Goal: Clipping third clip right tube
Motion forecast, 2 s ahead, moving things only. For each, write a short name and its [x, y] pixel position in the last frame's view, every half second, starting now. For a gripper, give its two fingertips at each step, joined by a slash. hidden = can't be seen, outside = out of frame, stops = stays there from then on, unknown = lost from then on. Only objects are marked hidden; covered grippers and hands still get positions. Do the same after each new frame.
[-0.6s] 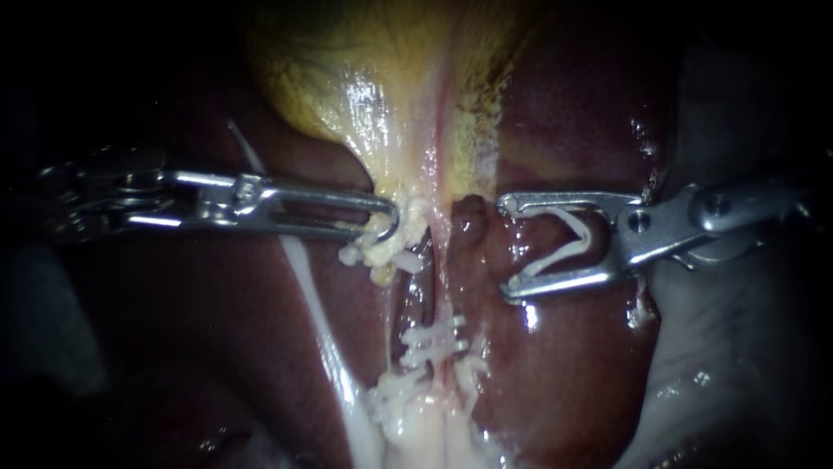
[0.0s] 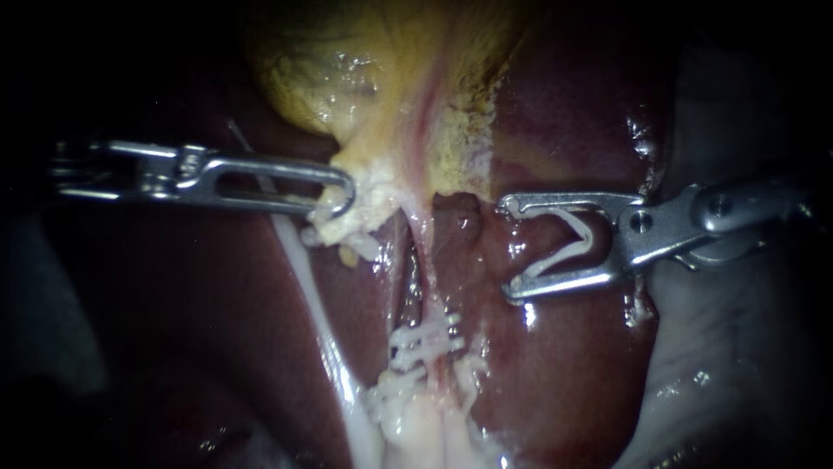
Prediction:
white surgical clip: [551, 246] [531, 245] [459, 264] [419, 267] [404, 251]
left gripper: [354, 188]/[345, 211] [327, 172]/[318, 198] stops
right gripper: [500, 203]/[505, 292] [484, 206]/[483, 290] [421, 235]/[411, 300] [385, 244]/[373, 302] [366, 231]/[358, 280]

